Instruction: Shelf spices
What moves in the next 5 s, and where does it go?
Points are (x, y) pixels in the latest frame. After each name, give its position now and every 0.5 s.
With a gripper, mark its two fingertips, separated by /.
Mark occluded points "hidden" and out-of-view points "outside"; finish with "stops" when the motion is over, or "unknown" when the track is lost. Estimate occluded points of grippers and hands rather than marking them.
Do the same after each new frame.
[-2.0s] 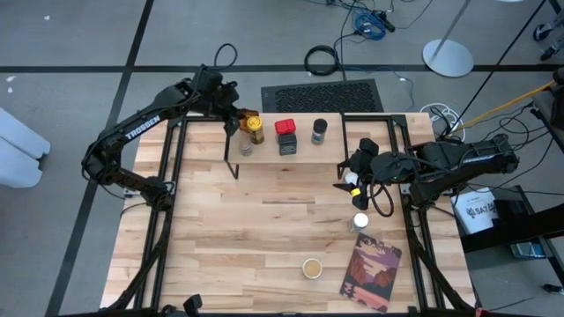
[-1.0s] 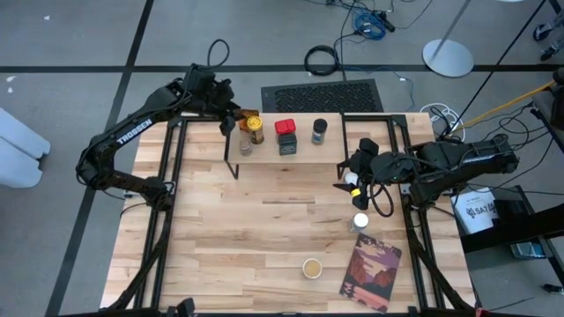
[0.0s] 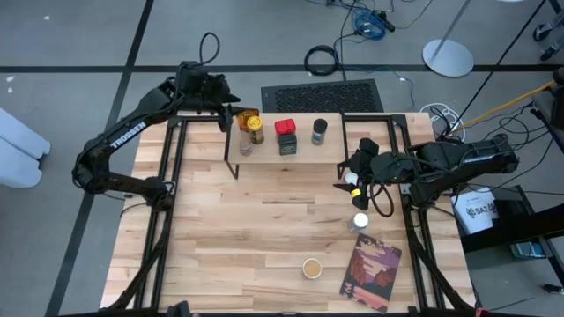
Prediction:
robot's left gripper: (240, 101)/(244, 110) (235, 101)/(238, 112) (237, 134)/(236, 148) (253, 169)/(249, 182) (262, 185)/(258, 199) (262, 190)/(258, 203) (263, 189)/(258, 203) (263, 189)/(258, 203) (263, 189)/(258, 203) (262, 185)/(258, 199) (257, 169)/(255, 184)
robot's right gripper: (334, 184)/(338, 166) (345, 190)/(347, 172) (368, 217)/(371, 199) (369, 219)/(379, 198) (368, 228)/(370, 205) (362, 230)/(364, 209) (357, 230)/(357, 210) (357, 231)/(356, 212) (359, 229)/(358, 214) (356, 228)/(355, 217) (347, 226)/(346, 215)

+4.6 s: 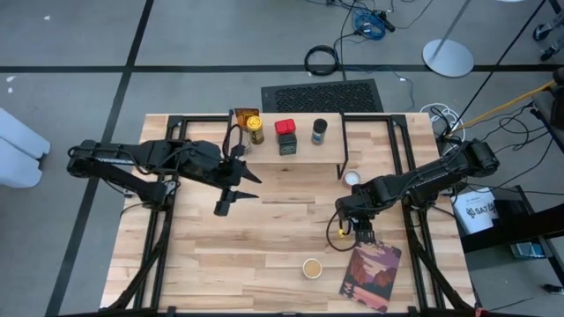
white-lidded glass spice jar: (354, 222) (347, 215) (338, 181) (338, 155) (337, 150) stops
robot's left gripper: (262, 183)/(258, 197) (256, 166)/(255, 181) (255, 164)/(254, 179) (256, 158)/(256, 173) stops
robot's right gripper: (356, 228)/(355, 216) (344, 223)/(343, 211) (343, 184)/(343, 171) (343, 157)/(343, 145) (340, 148)/(337, 136) (339, 148)/(334, 136) (336, 148)/(330, 137) (336, 152)/(331, 141) (336, 151)/(330, 138) (336, 151)/(331, 135) (337, 143)/(334, 125)

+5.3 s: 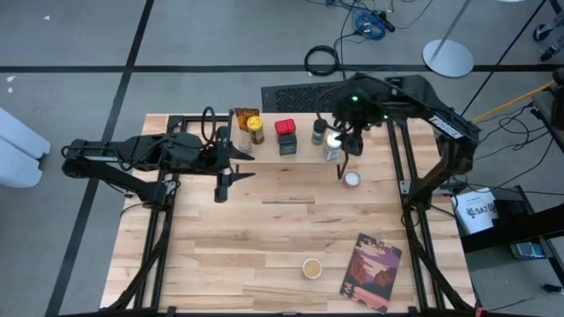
robot's right gripper: (336, 139)/(340, 120) (345, 154)/(358, 138) (326, 172)/(343, 158) (331, 161)/(350, 148) (323, 159)/(343, 148) (322, 153)/(342, 143) (324, 151)/(338, 144) stops

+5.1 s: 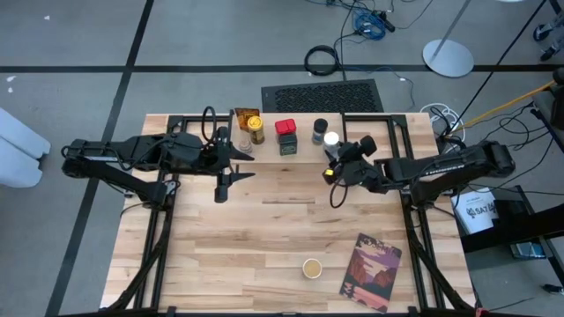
white-lidded glass spice jar: (330, 145) (325, 146) (319, 147) (319, 146) (323, 145) (327, 144) stops
robot's right gripper: (326, 149)/(336, 142) (319, 151)/(326, 141) (314, 151)/(320, 140) (320, 151)/(324, 141) (321, 154)/(325, 143) (326, 154)/(328, 143) (329, 153)/(330, 142) (327, 152)/(329, 141) (329, 151)/(330, 140) (330, 149)/(332, 136) (332, 147)/(336, 132)

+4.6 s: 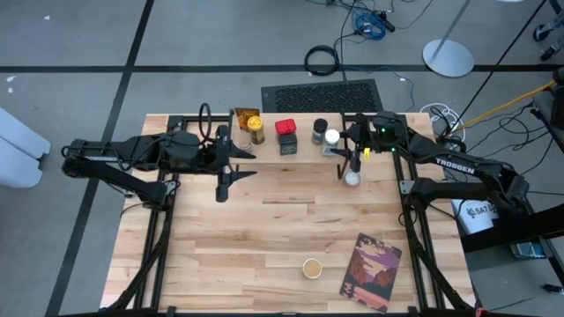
robot's left gripper: (257, 157)/(257, 172) (257, 158)/(257, 172) (265, 191)/(260, 206) (281, 233)/(274, 249) (302, 251)/(293, 275) (306, 257)/(298, 281) (310, 259)/(305, 283) (308, 252)/(306, 278) (306, 249)/(305, 274) (307, 243)/(307, 268) (307, 244)/(307, 268)
robot's right gripper: (330, 149)/(332, 136) (335, 146)/(338, 131) (349, 159)/(350, 143) (352, 205)/(345, 187) (338, 238)/(334, 220) (337, 253)/(335, 234) (335, 276)/(333, 253) (325, 280)/(323, 257) (318, 277)/(318, 251) stops

